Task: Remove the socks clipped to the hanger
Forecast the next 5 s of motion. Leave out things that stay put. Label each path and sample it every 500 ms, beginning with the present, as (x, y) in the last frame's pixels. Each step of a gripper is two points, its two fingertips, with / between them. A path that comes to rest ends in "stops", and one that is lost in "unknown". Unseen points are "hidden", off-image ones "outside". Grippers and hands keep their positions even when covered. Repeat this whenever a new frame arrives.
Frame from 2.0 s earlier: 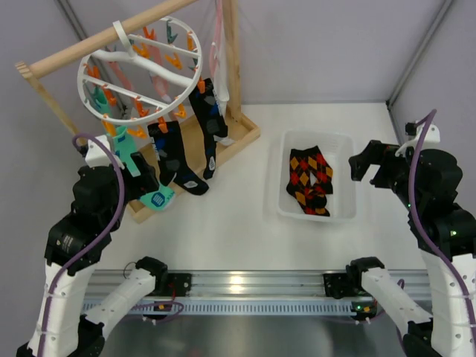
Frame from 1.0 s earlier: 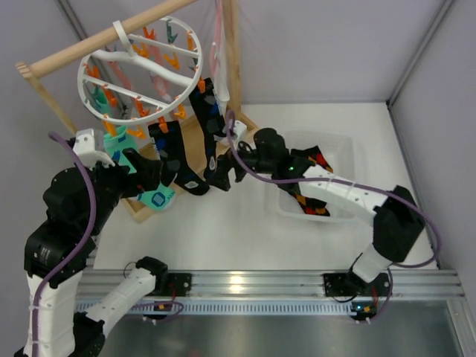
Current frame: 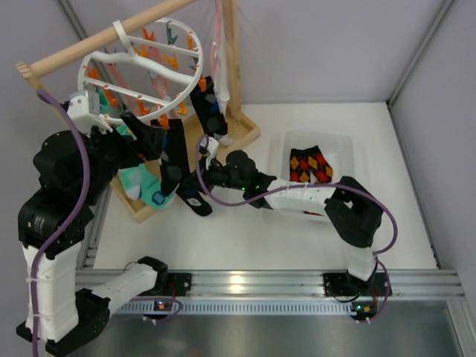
black patterned sock: (181, 167) (172, 172) (161, 181) (147, 180) (147, 180) (205, 213) (301, 136) (310, 157) (317, 166) stops
black patterned sock: (209, 123) (209, 123) (204, 132) (198, 142) (203, 139) (196, 143) (208, 130) (203, 132) (205, 131) (200, 135) (188, 147)
pink patterned sock: (159, 78) (157, 80) (168, 81) (180, 81) (176, 80) (180, 82) (167, 89) (166, 89) (167, 89) (167, 88) (172, 88)
pink patterned sock: (127, 91) (125, 93) (137, 90) (151, 89) (150, 89) (151, 91) (141, 95) (141, 95) (141, 95) stops
teal patterned sock: (141, 170) (140, 169) (139, 165) (139, 160) (138, 162) (141, 168) stops
robot's left gripper: (133, 137)/(164, 129) (126, 141)/(158, 130) (124, 142)/(157, 131) (125, 136)/(149, 130) (128, 133)/(134, 131) (123, 138)/(153, 130) (122, 152)/(154, 143) (130, 147)/(159, 146) (132, 143)/(162, 142) (126, 132)/(155, 126) (141, 116)/(170, 104)
robot's right gripper: (182, 181)/(182, 181) (170, 192)/(170, 191) (155, 206)/(155, 205) (157, 207)/(157, 206) (158, 209)/(158, 209) (202, 197)/(203, 197) (302, 134)/(303, 134) (293, 149)/(319, 143) (225, 134)/(238, 119) (201, 142)/(201, 142) (182, 167)/(183, 167)

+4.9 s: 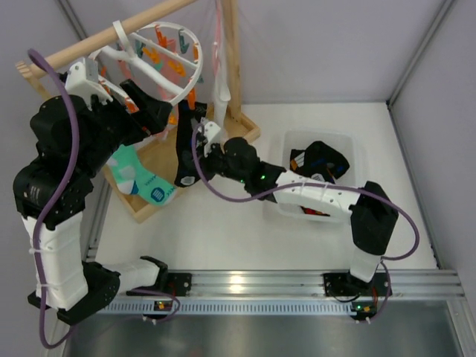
white round clip hanger: (144, 71) (147, 73) (140, 74) (137, 75) (137, 76) (137, 78) (135, 79) stops
black patterned sock: (190, 145) (168, 162) (153, 171) (153, 175) (179, 177) (272, 141) (307, 160) (305, 186) stops
pink patterned sock: (170, 88) (194, 88) (202, 95) (203, 97) (202, 97) (201, 98) (201, 98) (201, 98) (201, 98) stops
pink patterned sock: (142, 94) (157, 87) (174, 92) (185, 88) (177, 95) (182, 101) (170, 106) (178, 103) (174, 104) stops
teal patterned sock: (140, 168) (136, 159) (122, 138) (119, 134) (119, 134) (125, 137) (119, 142) stops
teal patterned sock: (121, 147) (123, 133) (142, 112) (153, 106) (151, 110) (148, 116) (147, 118) stops
robot's left gripper: (139, 117)/(168, 105) (129, 123)/(161, 111) (125, 126)/(158, 117) (128, 131)/(147, 126) (132, 130)/(140, 127) (106, 147)/(140, 132) (104, 158)/(137, 145) (87, 163)/(121, 152) (94, 164)/(128, 153) (106, 165)/(139, 156) (111, 158)/(144, 152)
robot's right gripper: (187, 163)/(187, 162) (162, 175)/(162, 175) (154, 185)/(155, 185) (155, 185)/(155, 185) (181, 201)/(181, 200) (289, 127)/(289, 127) (300, 150)/(325, 147) (255, 135)/(275, 127) (184, 137)/(204, 128) (185, 124)/(203, 117) (200, 116)/(201, 116)

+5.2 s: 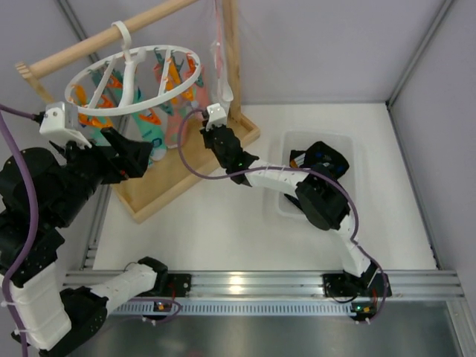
pink patterned sock: (199, 102) (201, 111) (188, 130) (173, 146) (170, 153) (171, 155) (171, 153) (174, 154) (176, 155) (174, 158) (173, 160)
pink patterned sock: (173, 106) (185, 99) (194, 102) (199, 109) (202, 117) (205, 122) (206, 119) (204, 120) (205, 121) stops
teal patterned sock: (119, 143) (132, 137) (141, 129) (143, 122) (145, 118) stops
teal patterned sock: (146, 120) (149, 112) (152, 110) (161, 109) (173, 110) (181, 112) stops
robot's left gripper: (118, 147)/(151, 142) (139, 128)/(167, 128) (153, 124)/(181, 120) (139, 124)/(170, 113) (147, 153)/(176, 147) (152, 160)/(180, 153) (141, 156)/(170, 147) (153, 161)/(180, 153) (168, 157)/(171, 156) (171, 164)/(173, 164) (175, 167)/(177, 166)
robot's right gripper: (205, 125)/(205, 125) (195, 136)/(195, 135) (173, 152)/(174, 152) (158, 164)/(159, 164) (158, 181)/(159, 181) (166, 186)/(167, 185) (155, 184)/(155, 183) (161, 177)/(162, 176) (156, 184)/(171, 164) (210, 124)/(221, 109) (185, 121)/(190, 111)

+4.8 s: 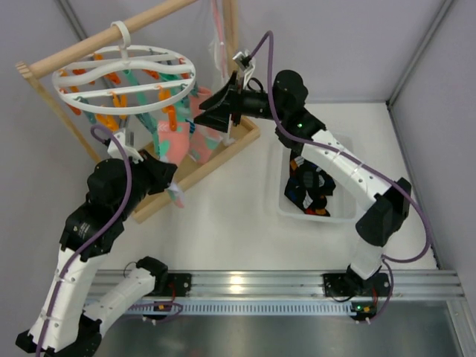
pink patterned sock: (173, 160) (173, 160) (174, 161) (177, 162) (197, 173) (221, 167) (295, 148) (311, 175) (311, 182) stops
robot's left gripper: (174, 166)/(176, 166) (175, 167)/(177, 166) (176, 166)/(178, 166) (178, 167)/(180, 166) (194, 188)/(196, 188) (214, 176)/(215, 176) (293, 161)/(295, 161) (307, 158)/(332, 162) (258, 144)/(288, 145) (218, 148)/(245, 143) (211, 137)/(235, 130)
robot's right gripper: (194, 119)/(199, 107) (174, 120)/(177, 109) (159, 123)/(164, 112) (159, 112)/(161, 110) (162, 129)/(171, 117) (252, 115)/(272, 99) (338, 105)/(375, 108) (365, 115)/(405, 121) (336, 119)/(372, 121) (312, 122)/(343, 117) (306, 122)/(336, 115)

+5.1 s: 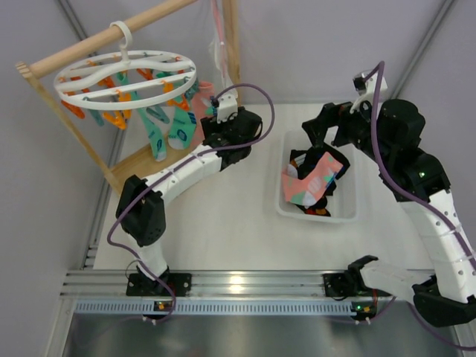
pink patterned sock: (203, 119) (200, 115) (198, 114) (200, 116) (202, 116) (202, 122) (195, 151) (193, 157) (191, 157) (193, 151) (198, 148)
teal patterned sock: (147, 120) (147, 120) (147, 120) (147, 120) (147, 120) (147, 120) (161, 114) (178, 108) (170, 112) (175, 110) (178, 109)
teal patterned sock: (181, 115) (180, 115) (179, 115) (180, 115) (181, 115) (180, 115) (190, 114) (200, 114) (203, 120) (206, 119) hidden
robot's left gripper: (208, 133)/(231, 126) (205, 120)/(222, 116) (205, 127)/(225, 122) (197, 120)/(221, 113) (203, 118)/(212, 115) (203, 126)/(203, 126) (197, 154)/(197, 154) (195, 159)/(196, 159) (195, 157)/(196, 157) (196, 153)/(197, 153) (199, 152)/(199, 152)
robot's right gripper: (305, 122)/(334, 115) (296, 125)/(325, 116) (296, 125)/(324, 116) (295, 125)/(324, 116) (295, 126)/(323, 116) (292, 124)/(320, 114) (250, 85)/(271, 77) (175, 116)/(198, 104) (178, 117)/(200, 102) (177, 117)/(197, 100) (171, 120)/(189, 103)

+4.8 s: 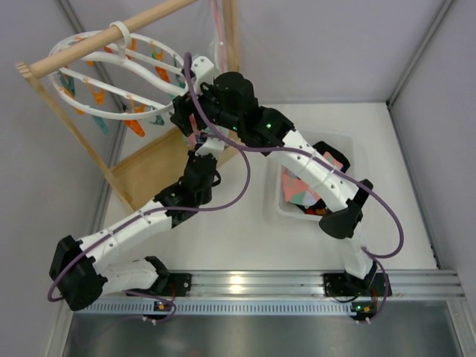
pink patterned sock: (198, 147) (198, 149) (198, 150) (196, 159) (208, 170) (231, 179) (258, 157) (302, 151) (309, 178) (307, 177) (307, 173)
teal patterned sock: hidden hidden hidden (198, 121) (200, 122) (204, 125) (207, 128) stops
robot's left gripper: (198, 154)/(198, 154) (199, 151)/(200, 151) (199, 151)/(199, 151) (196, 162)/(197, 162) (208, 170)/(208, 170) (234, 182)/(235, 182) (266, 161)/(266, 161) (310, 137)/(311, 137) (319, 187)/(320, 188) (307, 169)/(331, 173) (235, 150)/(265, 147)
robot's right gripper: (171, 119)/(189, 103) (171, 110)/(186, 98) (170, 112)/(181, 103) (170, 112)/(172, 111) (162, 118)/(170, 111) (162, 124)/(188, 101) (250, 114)/(282, 94) (352, 113)/(391, 108) (361, 124)/(400, 121) (348, 123)/(388, 118) (318, 127)/(356, 118)

